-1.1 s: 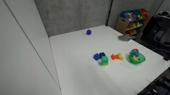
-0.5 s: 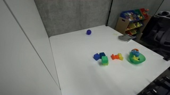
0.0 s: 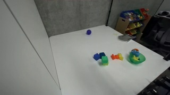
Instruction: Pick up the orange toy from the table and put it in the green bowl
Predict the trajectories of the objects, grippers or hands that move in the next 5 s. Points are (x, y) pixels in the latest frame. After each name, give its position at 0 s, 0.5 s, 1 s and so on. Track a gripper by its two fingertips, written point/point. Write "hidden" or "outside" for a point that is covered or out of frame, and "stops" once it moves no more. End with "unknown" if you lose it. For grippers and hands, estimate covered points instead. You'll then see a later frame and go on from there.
gripper: outside (156, 41)/(151, 48) (137, 39)/(131, 44) (126, 43)/(120, 47) (123, 47)/(117, 50) (122, 47)/(116, 50) (122, 50)/(116, 53) (120, 53)/(115, 57) (118, 53)/(113, 57) (116, 54)/(112, 58) (115, 55)/(113, 57)

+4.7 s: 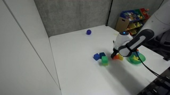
orange toy: (115, 57) (116, 56) (117, 51) (127, 50) (136, 50) (140, 52) (144, 55) (143, 58) stops
gripper: (115, 55)/(112, 58) (114, 55)/(113, 56) (116, 50)/(115, 51) (124, 48)/(123, 49) (135, 50)/(134, 50) (143, 53)/(142, 54) (144, 55)/(143, 56) (142, 56)/(141, 56) (143, 54)/(139, 57) (142, 51)/(138, 54) (142, 48)/(136, 51)

